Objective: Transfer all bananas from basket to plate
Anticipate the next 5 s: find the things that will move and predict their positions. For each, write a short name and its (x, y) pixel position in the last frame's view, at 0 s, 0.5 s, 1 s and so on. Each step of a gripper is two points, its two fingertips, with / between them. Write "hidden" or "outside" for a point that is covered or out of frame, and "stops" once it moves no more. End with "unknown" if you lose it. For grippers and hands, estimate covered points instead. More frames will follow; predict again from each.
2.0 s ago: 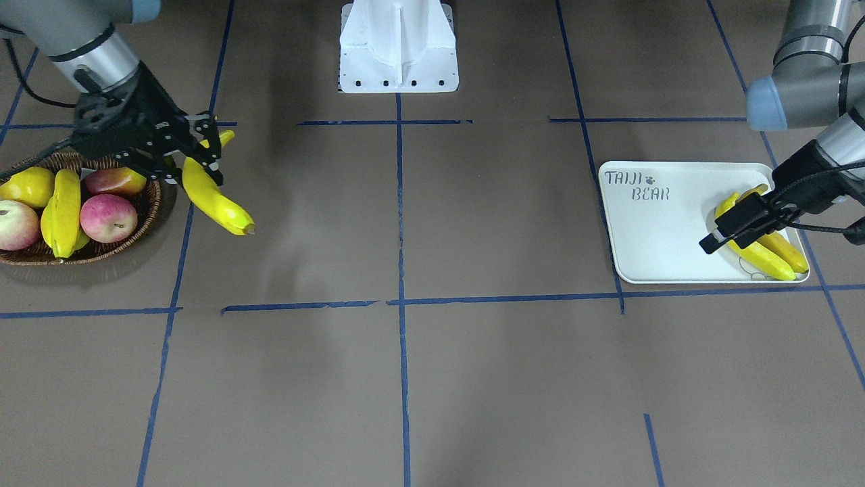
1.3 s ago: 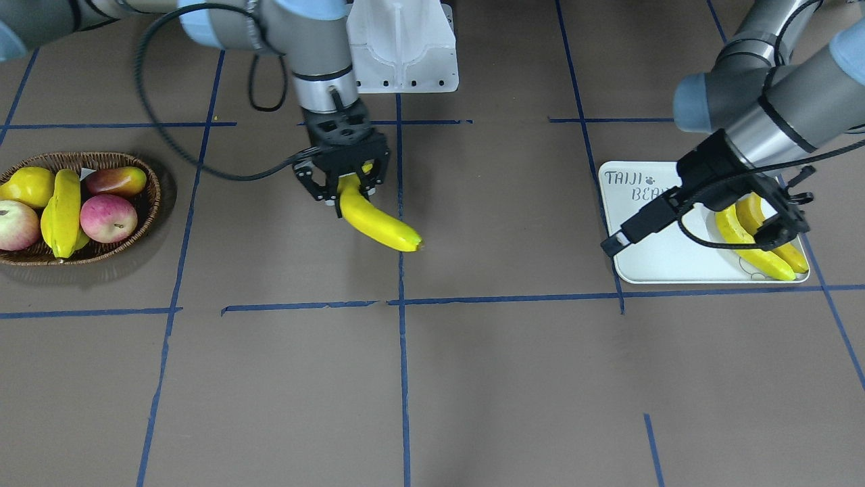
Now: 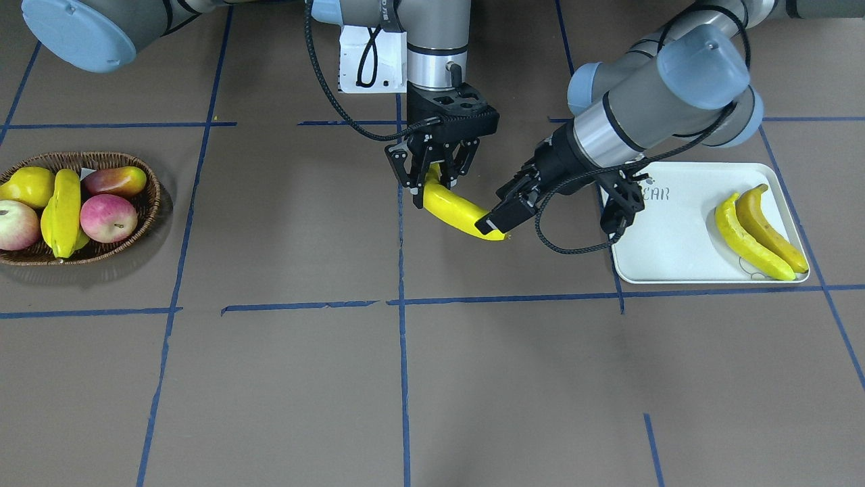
curved yellow banana: (457, 210) (460, 210) (462, 206) (462, 203) (463, 202) (463, 202) (511, 213) (580, 226) (644, 225) (707, 223) (723, 230)
robot's left gripper: (497, 199)/(478, 229) (486, 196)/(467, 224) (483, 205)/(466, 231) (482, 210)/(468, 232) (479, 216)/(471, 228) (481, 217)/(473, 229) (512, 233)/(504, 245) (610, 244)/(602, 255) (698, 238)/(689, 246) (731, 238)/(721, 244) (737, 235)/(727, 241)
robot's right gripper: (442, 202)/(420, 207) (444, 201)/(421, 206) (447, 197)/(424, 202) (449, 194)/(426, 199) (453, 188)/(425, 195) (467, 172)/(416, 186) (468, 156)/(414, 174) (425, 180)/(368, 198) (349, 199)/(290, 219) (328, 199)/(270, 220) (327, 199)/(269, 219)

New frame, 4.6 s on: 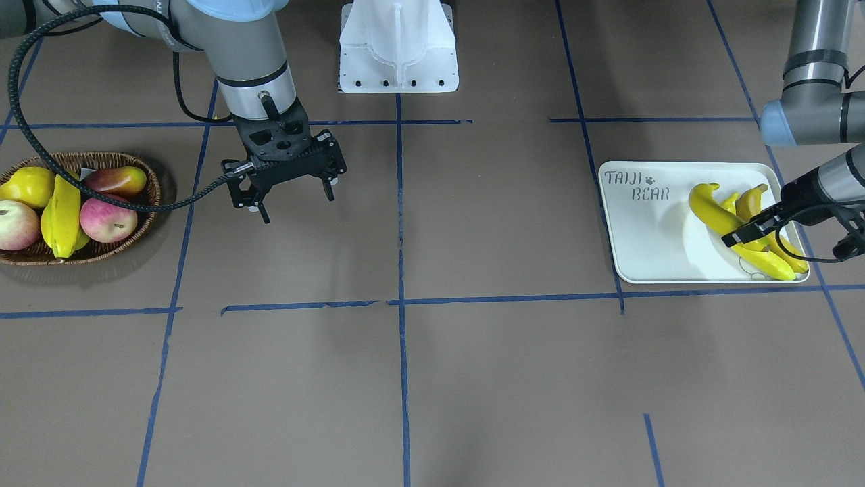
curved yellow banana: (724, 223) (722, 233) (720, 240) stops
robot's left gripper: (733, 237)/(724, 243) (737, 236)/(728, 242) (755, 235)/(734, 250) (763, 241)/(738, 255) (743, 248)/(715, 257) (722, 251)/(691, 259) stops
robot's right gripper: (327, 199)/(269, 220) (326, 199)/(269, 219) (322, 197)/(264, 217) (256, 168)/(196, 185) (182, 139)/(120, 149) (155, 135)/(94, 143) (115, 151)/(57, 159) (82, 174)/(25, 179) (78, 182)/(23, 187) (86, 184)/(34, 189) (84, 187)/(34, 192)

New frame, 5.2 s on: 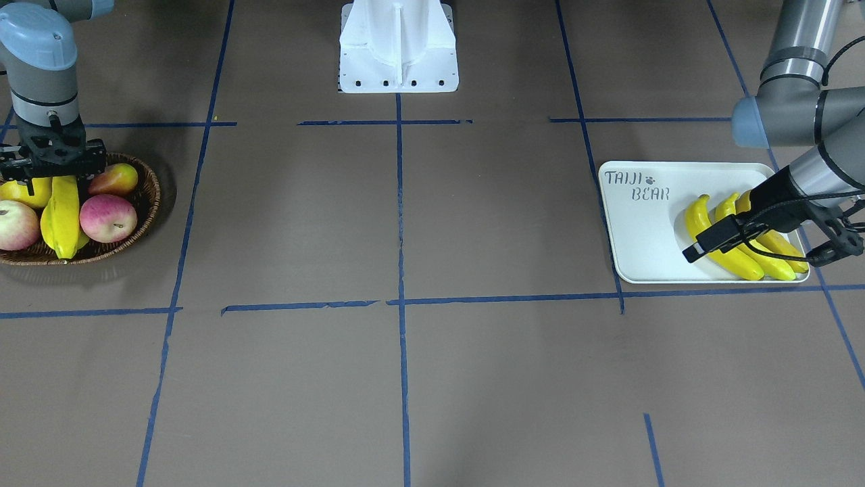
curved yellow banana: (65, 212) (68, 214) (79, 206) (90, 197) (157, 195) (230, 194) (308, 203) (393, 227) (448, 239) (464, 233) (480, 229)
robot's left gripper: (718, 250)/(686, 258) (718, 250)/(687, 258) (718, 250)/(686, 258) (715, 250)/(684, 258) (710, 251)/(679, 258) (683, 260)/(650, 267) (607, 260)/(568, 256) (556, 256)/(515, 244) (510, 248)/(468, 232) (490, 244)/(449, 228) (472, 243)/(456, 237)
robot's right gripper: (81, 188)/(34, 193) (73, 190)/(48, 193) (65, 183)/(42, 185) (86, 169)/(63, 172) (181, 180)/(159, 184) (275, 167)/(254, 173) (356, 194)/(338, 201) (435, 213)/(418, 220) (476, 200)/(459, 208) (486, 194)/(468, 203) (487, 193)/(469, 202)

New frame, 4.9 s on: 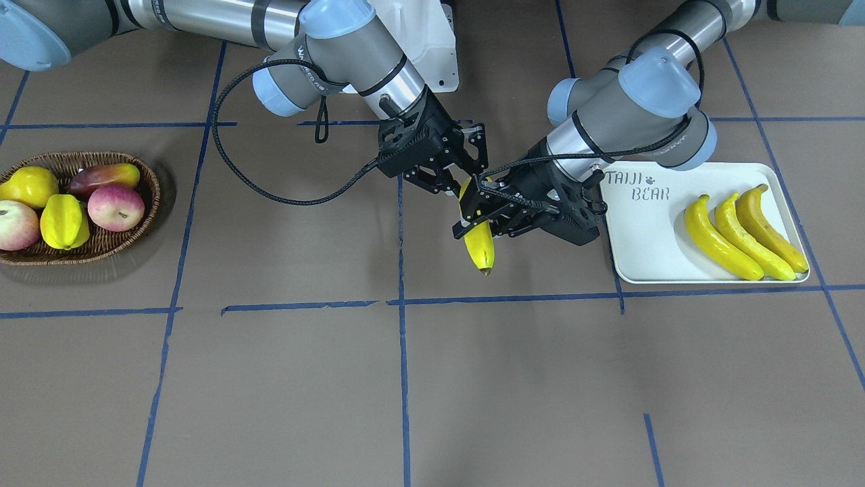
curved yellow banana: (477, 229) (493, 230) (509, 231) (524, 233) (592, 233) (645, 233) (679, 233) (686, 235) stops
robot's left gripper: (472, 243)/(456, 237) (473, 243)/(457, 237) (475, 244)/(460, 238) (514, 249)/(500, 247) (591, 254)/(579, 257) (658, 249)/(649, 256) (695, 252)/(686, 260) (703, 252)/(687, 266) (758, 244)/(731, 264) outside/(823, 243) outside
robot's right gripper: (487, 193)/(469, 202) (490, 191)/(464, 204) (497, 180)/(448, 204) (447, 208)/(399, 226) (361, 236)/(310, 246) (267, 209)/(208, 219) (240, 200)/(180, 212) (240, 199)/(179, 211) (225, 198)/(163, 212) (125, 204)/(58, 223) (3, 195)/outside

